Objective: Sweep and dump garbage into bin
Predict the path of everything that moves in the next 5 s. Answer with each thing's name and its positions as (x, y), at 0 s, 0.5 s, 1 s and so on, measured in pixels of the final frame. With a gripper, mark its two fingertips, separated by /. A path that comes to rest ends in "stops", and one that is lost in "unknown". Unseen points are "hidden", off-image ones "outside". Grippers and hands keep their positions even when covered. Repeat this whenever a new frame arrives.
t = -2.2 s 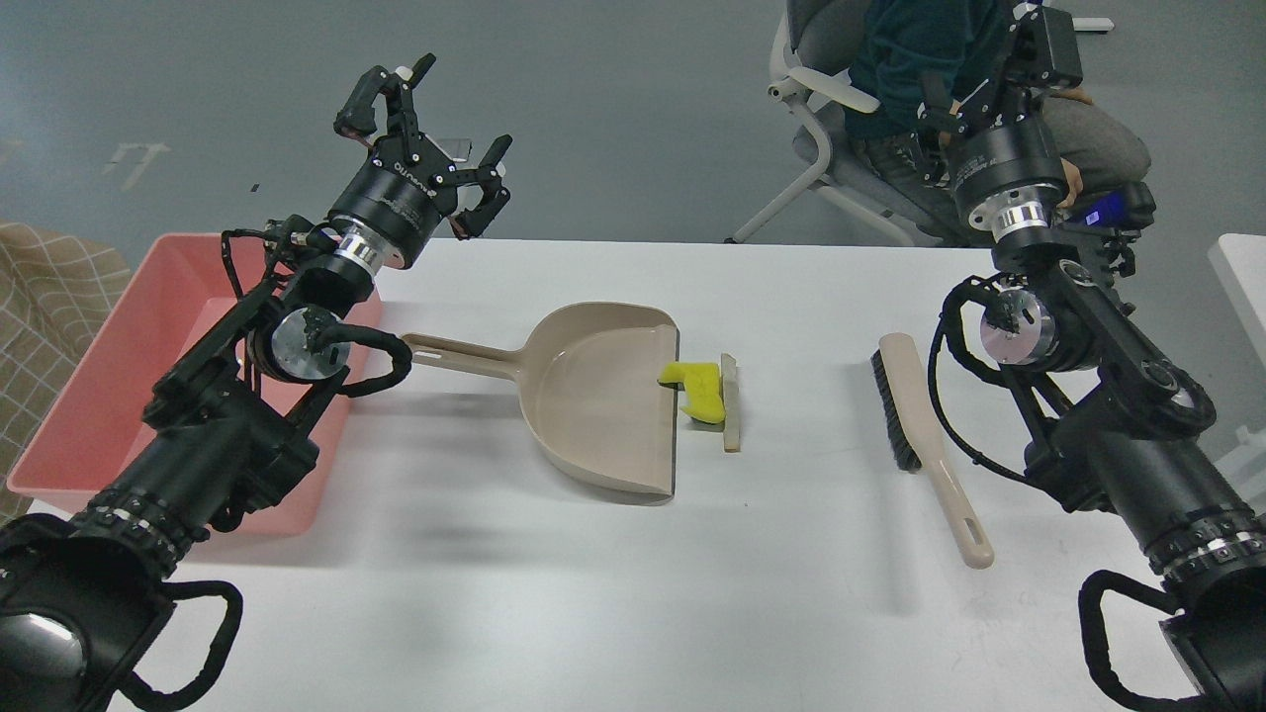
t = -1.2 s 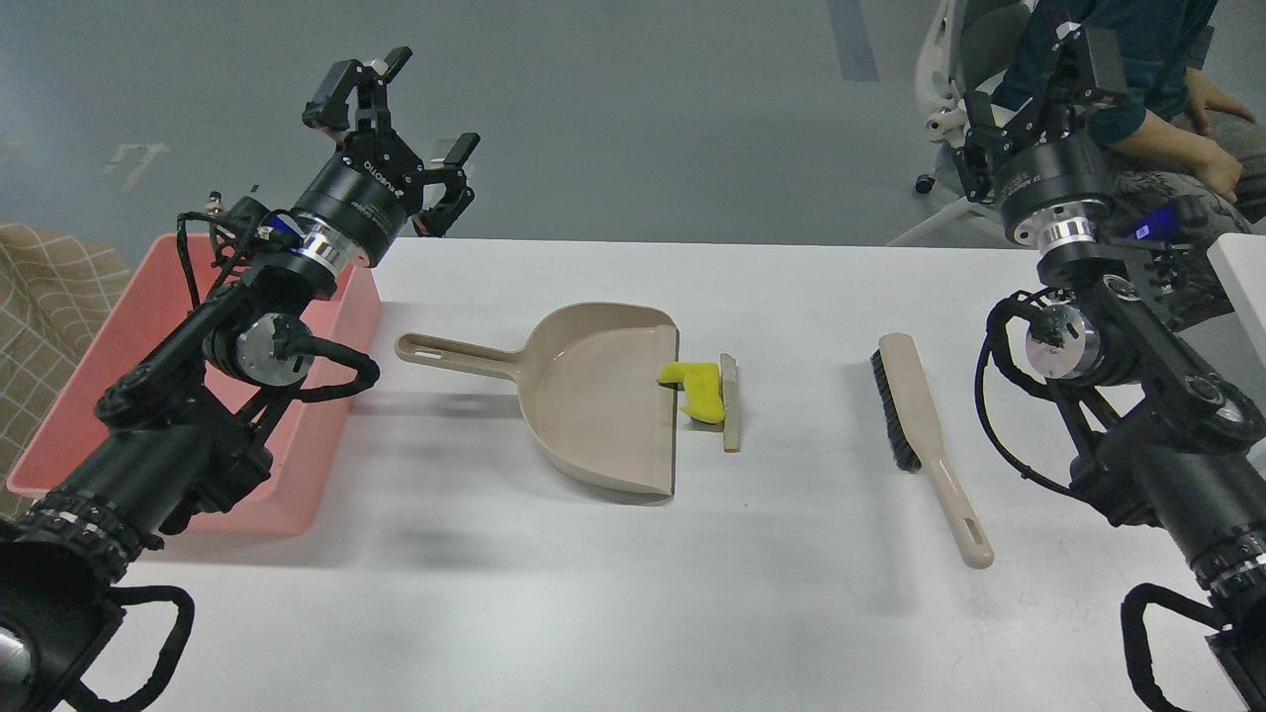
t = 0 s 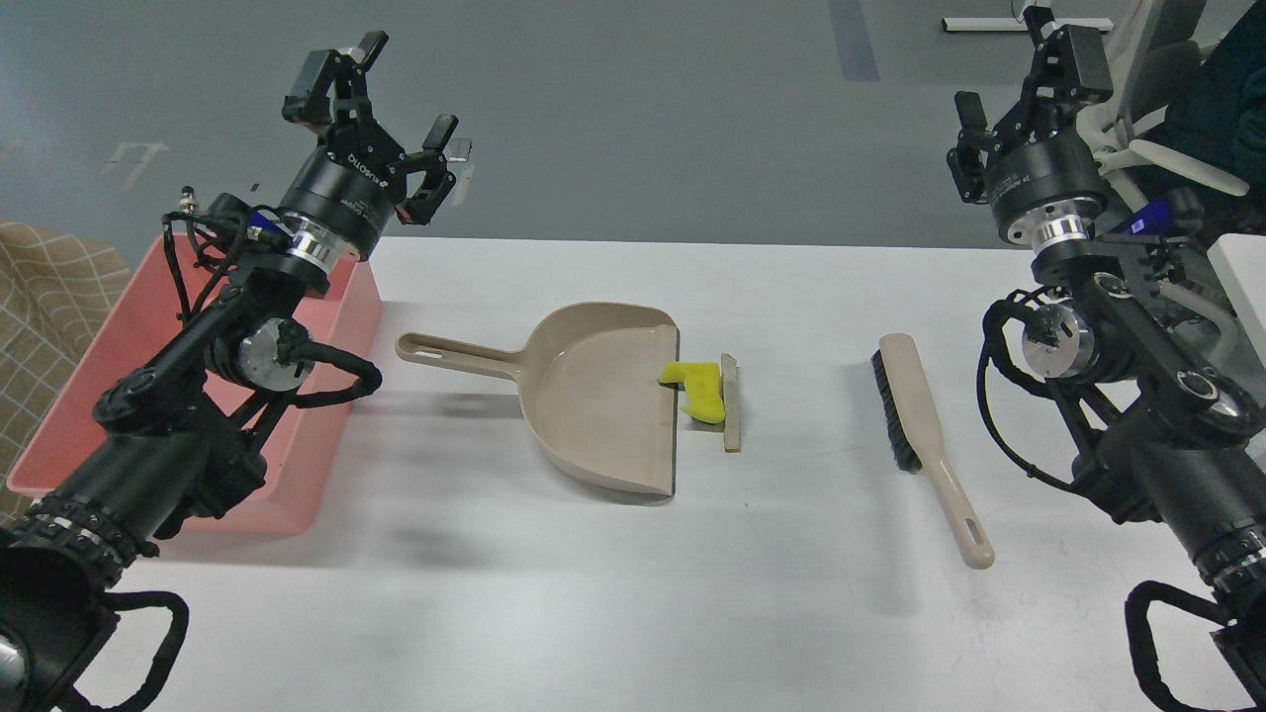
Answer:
robot's left gripper: (369, 42)/(437, 117) (384, 53)/(448, 130) (423, 101)/(449, 176) (457, 328)/(432, 357) (465, 355)/(439, 393) (444, 334)/(418, 379) (460, 324)/(436, 371) (454, 333)/(454, 333) (458, 320)/(458, 320) stops
robot's right gripper: (1032, 14)/(965, 93) (1030, 14)/(963, 92) (1035, 13)/(968, 92) (1031, 19)/(964, 97) (1031, 21)/(965, 99) (1031, 22)/(964, 100) (1033, 18)/(967, 96) (1035, 18)/(968, 97) (1049, 12)/(981, 91) (1050, 54)/(1036, 131) (999, 354)/(1055, 372)

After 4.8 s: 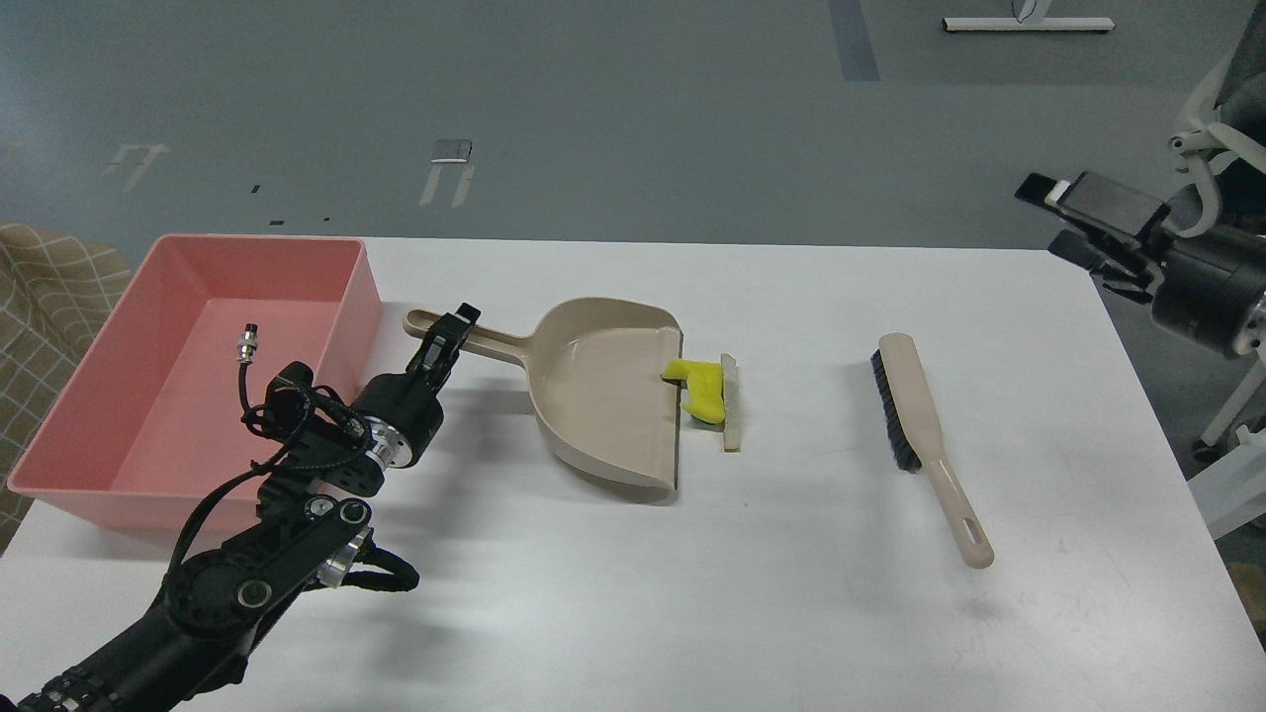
beige dustpan: (583, 382) (588, 376) (591, 378) (592, 379) (593, 379) (594, 380) (596, 378) (599, 378) (598, 379) (572, 370) (416, 297)
beige hand brush with black bristles: (926, 437) (926, 437) (926, 437) (926, 437) (926, 437) (928, 437) (912, 428) (846, 412) (745, 394) (698, 351) (778, 357)
yellow sponge piece: (698, 390) (698, 388) (700, 388) (700, 388) (700, 388) (700, 388) (700, 388) (700, 388) (639, 404) (565, 405) (407, 333)
triangular bread slice: (730, 401) (730, 401) (732, 401) (732, 401) (732, 401) (732, 401) (732, 401) (732, 401) (662, 405) (590, 385) (441, 311)
robot's left gripper: (460, 318)/(460, 318) (468, 305)/(468, 305) (473, 309)/(473, 309) (473, 311)/(473, 311) (473, 312)/(473, 312) (474, 312)/(474, 312) (476, 308)/(476, 308) (479, 310)/(479, 310) (476, 309)/(476, 309) (475, 321)/(475, 321) (425, 295)/(425, 295)
robot's right gripper: (1024, 209)/(1058, 256) (998, 418)/(1064, 426) (951, 477)/(1016, 480) (919, 506)/(978, 508) (921, 510)/(958, 512) (940, 512)/(940, 512) (950, 491)/(950, 491) (886, 475)/(886, 475) (744, 482)/(744, 482) (714, 412)/(714, 412) (921, 407)/(921, 407)

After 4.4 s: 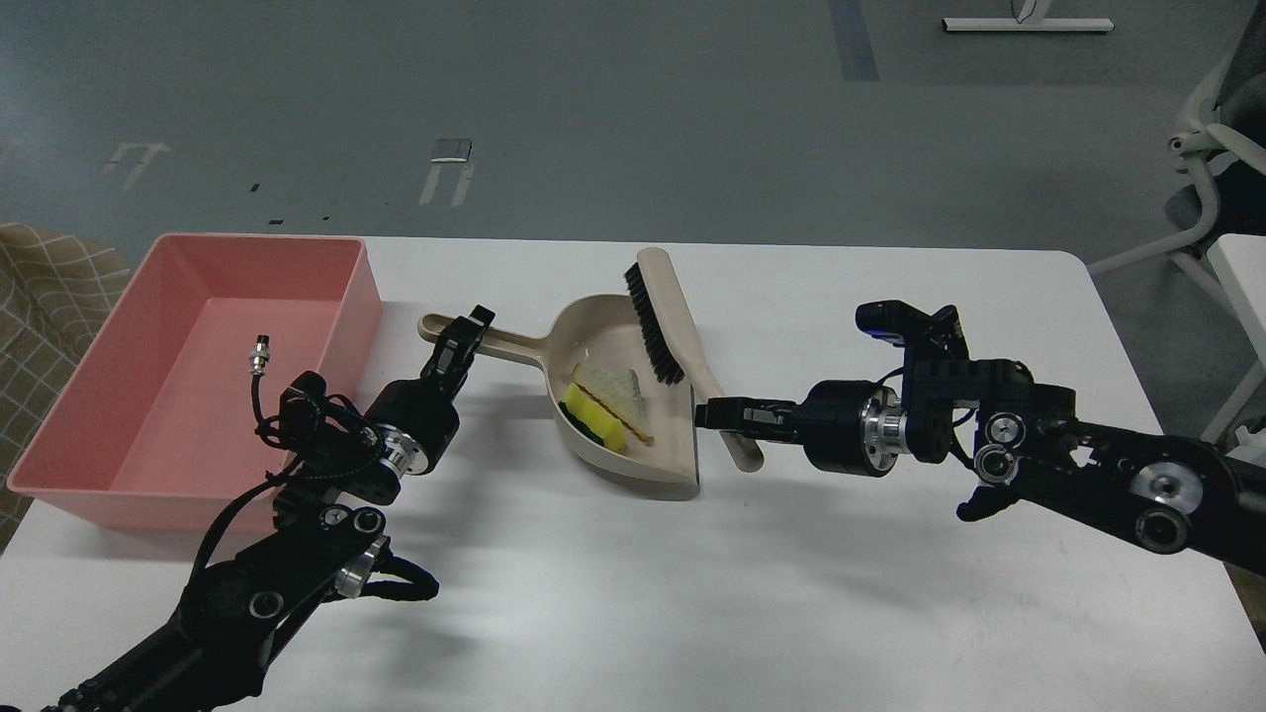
beige dustpan: (597, 382) (442, 309) (286, 236) (117, 207) (70, 241) (50, 174) (257, 117) (531, 217) (603, 325) (591, 360) (591, 378)
beige hand brush with black bristles: (684, 350) (764, 356) (844, 362) (902, 366) (888, 370) (887, 373) (888, 371) (892, 375) (894, 381) (894, 391) (891, 403)
yellow sponge piece: (591, 417) (433, 345) (274, 273) (107, 248) (119, 313) (215, 432) (249, 475) hidden (249, 475) stops
triangular bread slice: (615, 398) (466, 323) (317, 249) (155, 218) (96, 253) (240, 308) (293, 328) stops
robot's left gripper: (476, 319)/(476, 319) (446, 311)/(446, 311) (191, 143)/(191, 143) outside outside outside outside (455, 110)/(455, 110) (471, 256)/(471, 256) (472, 266)/(461, 300) (508, 311)/(487, 358)
robot's right gripper: (701, 428)/(701, 428) (886, 379)/(886, 379) (941, 443)/(941, 443) (917, 442)/(917, 442) (905, 445)/(905, 445) (902, 447)/(902, 447) (900, 445)/(900, 445) (907, 445)/(907, 445) (907, 452)/(907, 452) (907, 464)/(907, 464) (904, 472)/(904, 472)

